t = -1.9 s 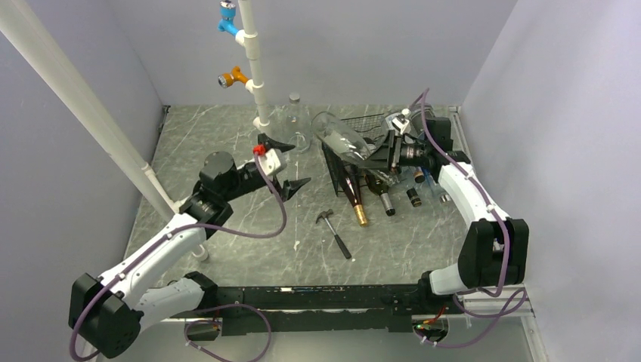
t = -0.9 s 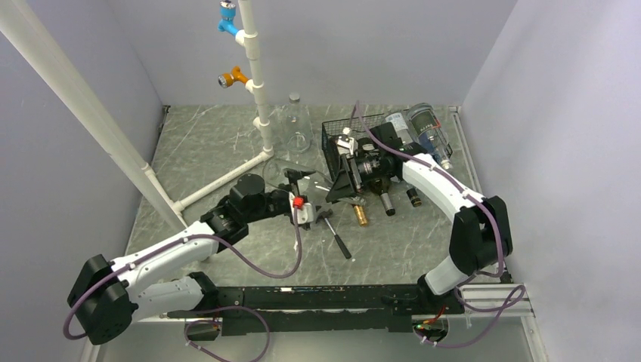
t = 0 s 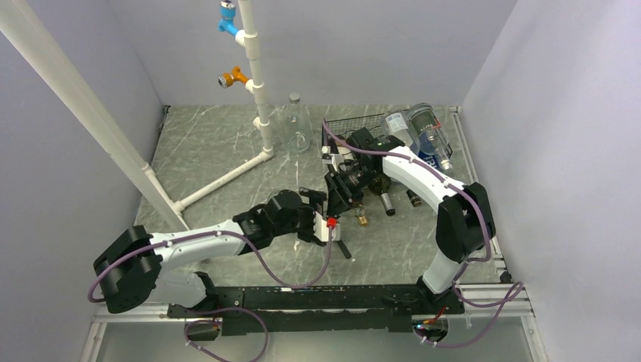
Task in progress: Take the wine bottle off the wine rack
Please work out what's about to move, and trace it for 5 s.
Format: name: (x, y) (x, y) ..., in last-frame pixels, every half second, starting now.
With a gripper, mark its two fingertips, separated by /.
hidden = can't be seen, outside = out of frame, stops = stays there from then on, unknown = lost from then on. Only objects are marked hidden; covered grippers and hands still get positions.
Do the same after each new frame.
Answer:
robot's right gripper: (327, 219)/(334, 217) (326, 219)/(333, 217) (326, 218)/(333, 216) (324, 216)/(335, 213) (323, 213)/(334, 207) (333, 201)/(342, 192) (354, 195)/(359, 173) (366, 226)/(355, 192) (355, 226)/(345, 194) (347, 219)/(342, 191) (343, 208)/(342, 198)

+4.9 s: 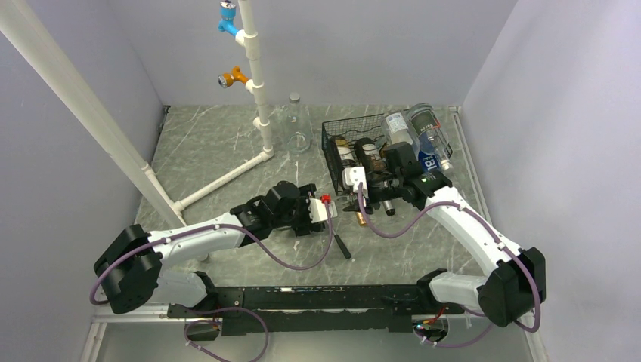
tall clear glass bottle: (301, 211) (300, 215) (299, 218) (298, 220) (296, 217) (294, 199) (296, 174) (301, 154) (306, 147) (309, 140) (309, 139)
robot's left gripper: (313, 197)/(318, 221) (316, 198)/(322, 223) (329, 188)/(340, 217) (337, 198)/(341, 210) (332, 196)/(335, 207) (312, 174)/(318, 183) (300, 143)/(309, 150) (305, 125)/(314, 131) (309, 116)/(317, 122) (311, 111)/(320, 117) (310, 109)/(321, 116)
robot's right gripper: (343, 209)/(342, 197) (343, 205)/(341, 195) (340, 209)/(339, 199) (340, 209)/(339, 198) (340, 221)/(336, 191) (353, 208)/(352, 177) (354, 211)/(353, 182) (356, 208)/(356, 179) stops

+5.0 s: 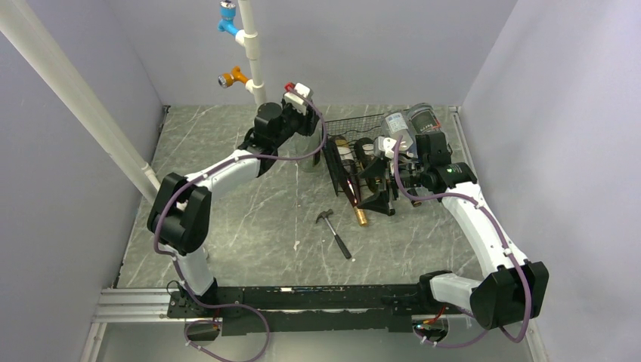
robot's left gripper: (310, 107)/(322, 114) (302, 92)/(326, 107) (286, 98)/(310, 114) (280, 139)/(302, 155) stops
robot's right gripper: (357, 205)/(358, 177) (358, 206)/(360, 177) (367, 205)/(370, 176) (374, 189)/(382, 164) (386, 165)/(404, 150) (401, 154)/(426, 148) (401, 158)/(425, 156) (401, 162)/(421, 162) (400, 165)/(417, 166) (395, 167)/(410, 168) (396, 167)/(409, 168)

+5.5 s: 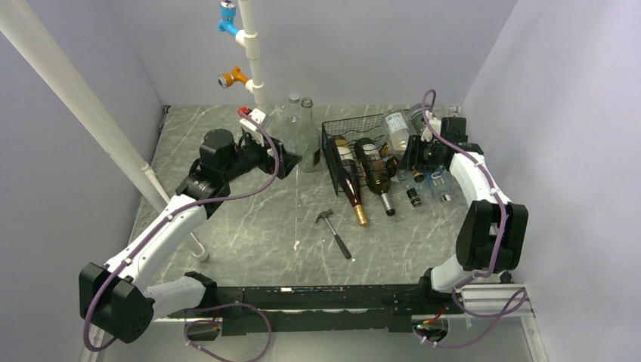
clear bottle with white label and dark cap: (403, 141) (403, 141) (403, 141) (403, 141) (403, 140) (399, 139) (394, 139) (390, 137) (387, 132) (383, 128) (371, 130)
robot's right gripper: (398, 167)/(408, 168) (398, 167)/(408, 168) (395, 167)/(410, 168) (399, 169)/(410, 169) (400, 168)/(410, 168) (399, 166)/(407, 167) (395, 164)/(403, 166) (394, 159)/(400, 162) (392, 152)/(397, 156) (390, 148)/(395, 152) (379, 153)/(384, 157)

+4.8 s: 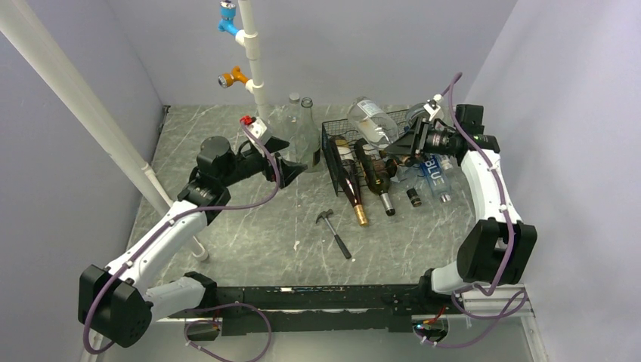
clear bottle with white label and dark cap: (378, 127) (357, 136) (344, 165) (332, 195) (320, 225) (311, 229) (303, 233) (297, 237) (301, 237) stops
robot's left gripper: (289, 144)/(307, 165) (290, 145)/(306, 172) (289, 155)/(304, 188) (303, 180)/(308, 214) (318, 207)/(315, 239) (322, 205)/(322, 238) (317, 208)/(325, 239) (311, 210)/(323, 237) (308, 211)/(321, 236) (303, 212)/(317, 235) (301, 211)/(318, 236)
robot's right gripper: (384, 150)/(388, 154) (369, 160)/(372, 163) (351, 183)/(355, 184) (339, 213)/(345, 211) (338, 234)/(344, 230) (331, 223)/(335, 216) (325, 227)/(328, 219) (320, 228)/(322, 219) (313, 235)/(313, 218) (316, 243)/(310, 219) (333, 226)/(329, 201)

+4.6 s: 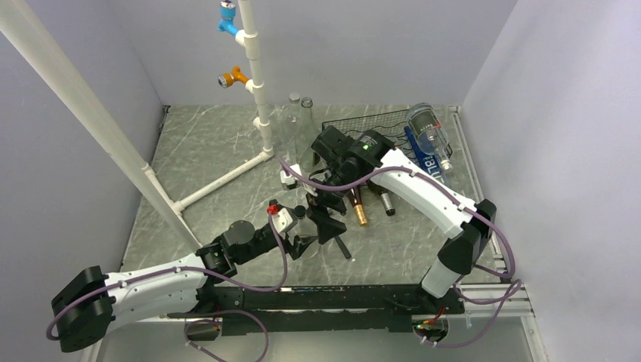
clear bottle with white label and dark cap: (303, 238) (303, 238) (303, 238) (303, 237) (284, 219) (259, 183) (245, 156) (237, 142) (233, 135) stops
robot's left gripper: (302, 212)/(317, 236) (301, 209)/(318, 235) (302, 202)/(320, 225) (308, 207)/(315, 215) (290, 191)/(298, 198) (256, 157)/(267, 160) (240, 130)/(251, 132) (229, 113)/(240, 113) (223, 109)/(233, 108) (218, 113)/(228, 111) (215, 107)/(233, 103)
robot's right gripper: (320, 242)/(313, 217) (337, 221)/(336, 197) (347, 216)/(348, 195) (353, 214)/(353, 193) stops

